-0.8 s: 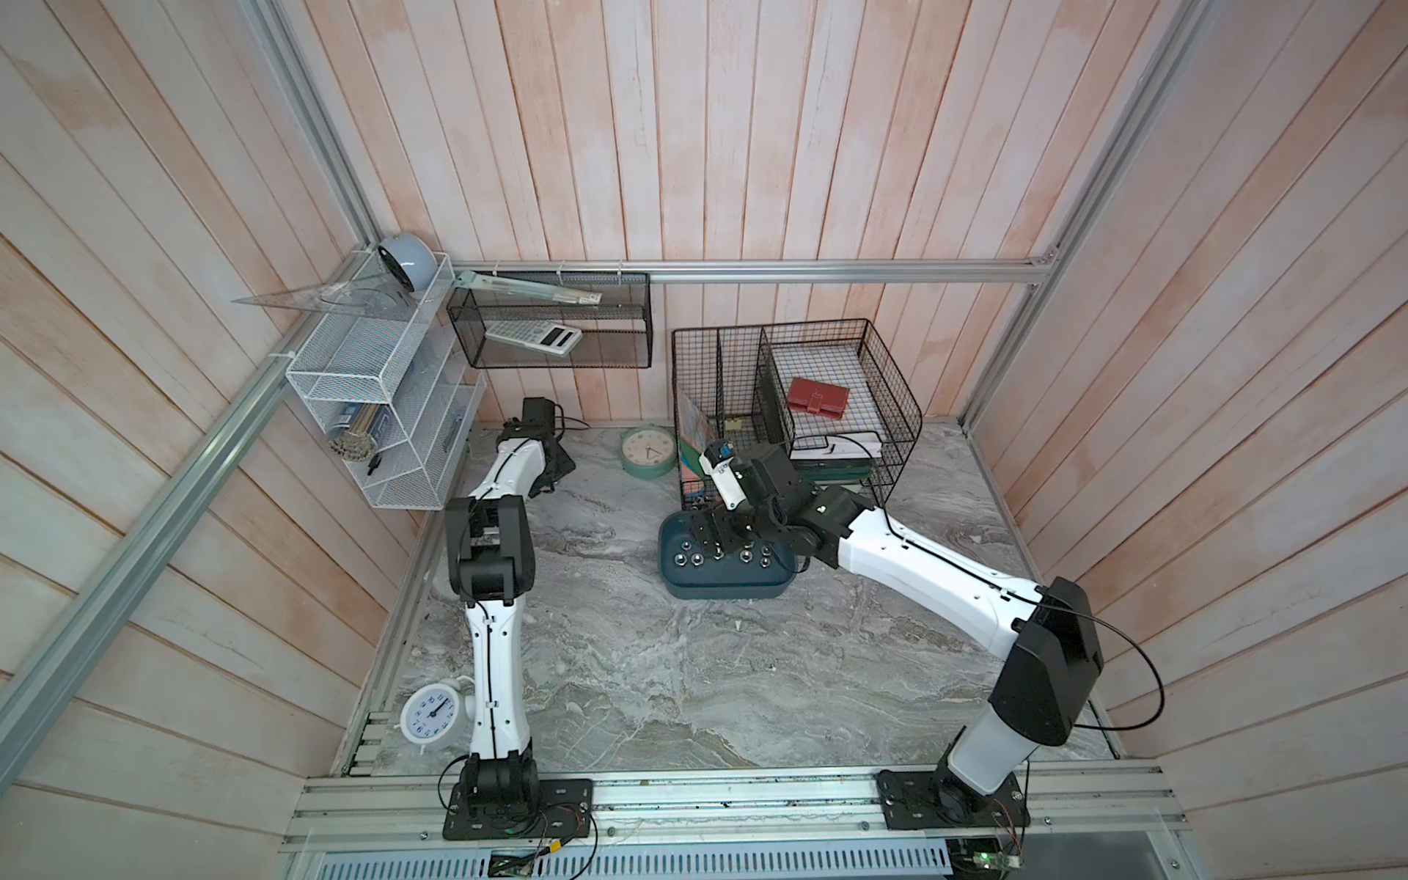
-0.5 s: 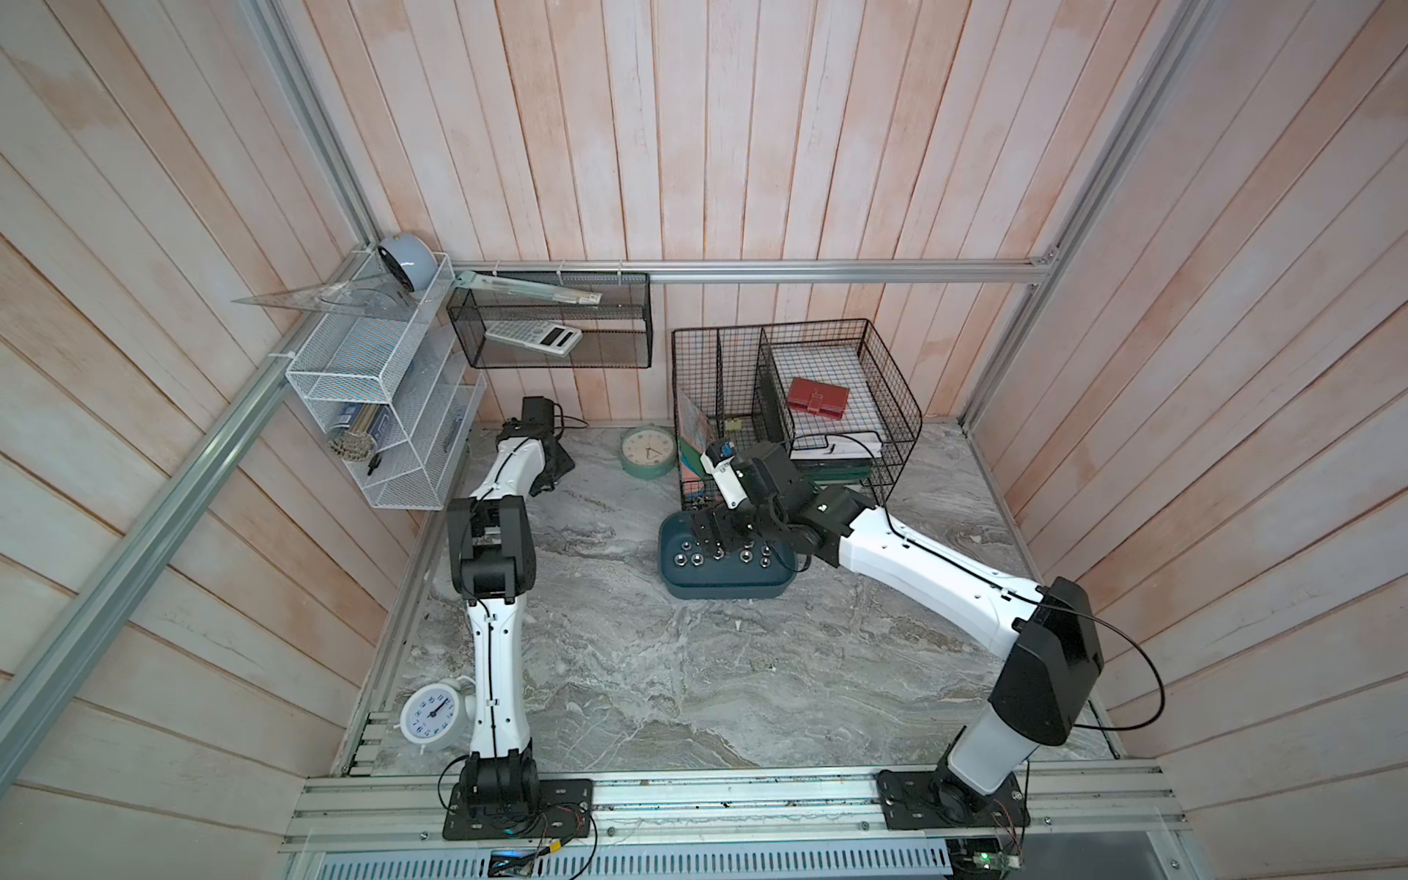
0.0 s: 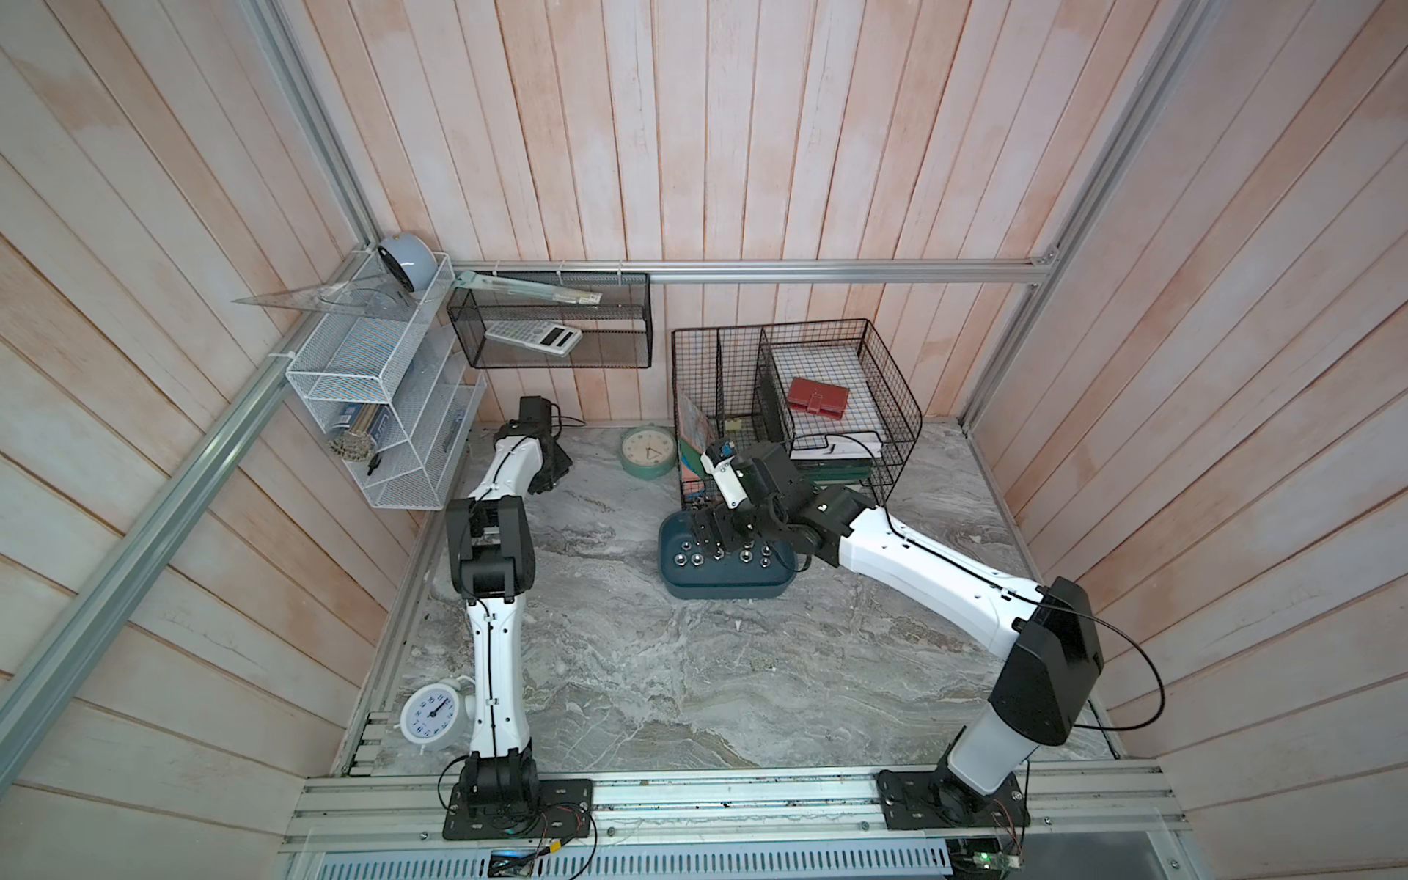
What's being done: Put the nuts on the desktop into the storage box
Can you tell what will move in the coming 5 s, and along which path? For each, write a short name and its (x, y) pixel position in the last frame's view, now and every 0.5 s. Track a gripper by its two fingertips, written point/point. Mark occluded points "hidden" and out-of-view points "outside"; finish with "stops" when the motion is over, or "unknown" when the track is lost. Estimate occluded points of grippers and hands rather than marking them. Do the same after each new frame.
robot's left gripper: (544, 483)/(556, 474) (547, 489)/(559, 481) (559, 517)/(577, 510) (558, 518)/(578, 511) (561, 513)/(574, 509) (562, 514)/(575, 510) (597, 499)/(611, 495) (670, 523)/(685, 520) (677, 542)/(691, 541) stops
robot's right gripper: (689, 528)/(735, 505) (689, 529)/(735, 505) (688, 532)/(734, 508) (687, 534)/(733, 511) (687, 533)/(733, 510) (690, 537)/(736, 514) (713, 554)/(761, 534) (741, 564)/(792, 545) stops

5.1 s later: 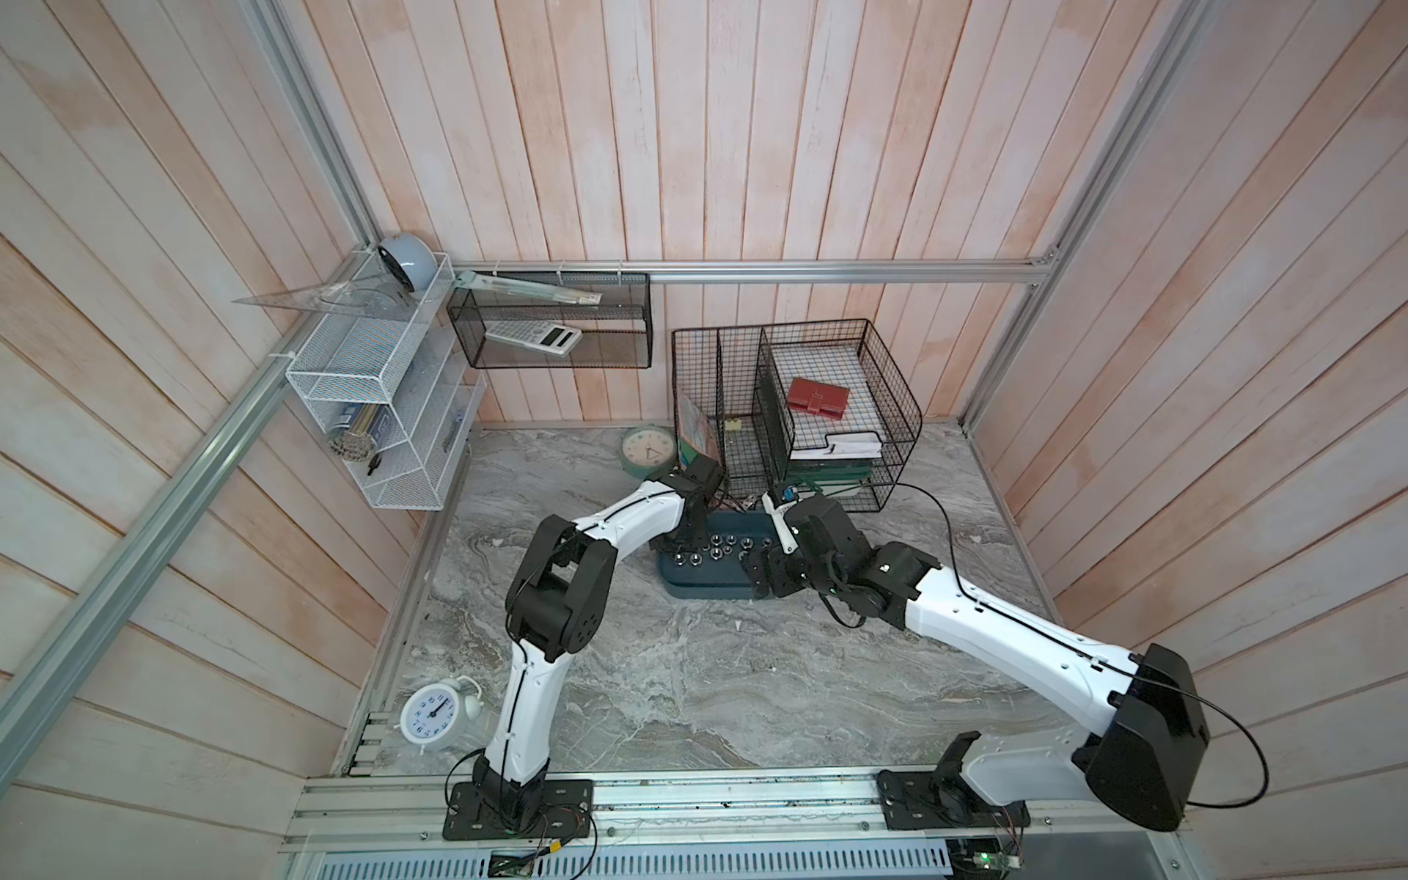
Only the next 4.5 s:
robot's left gripper: (669, 545)/(683, 544) (678, 544)/(691, 543) (671, 545)/(684, 544) (665, 546)/(690, 545) (662, 532)/(693, 529) (633, 492)/(687, 481) (540, 498)/(594, 474) (484, 537)/(538, 511) (474, 551)/(528, 529) (492, 549)/(545, 531)
robot's right gripper: (743, 564)/(793, 545) (743, 563)/(793, 545) (742, 562)/(793, 543) (741, 562)/(792, 544) (740, 559)/(791, 541) (748, 546)/(800, 531) (777, 522)/(830, 515) (838, 518)/(896, 516) (891, 512)/(949, 517) (898, 504)/(956, 508)

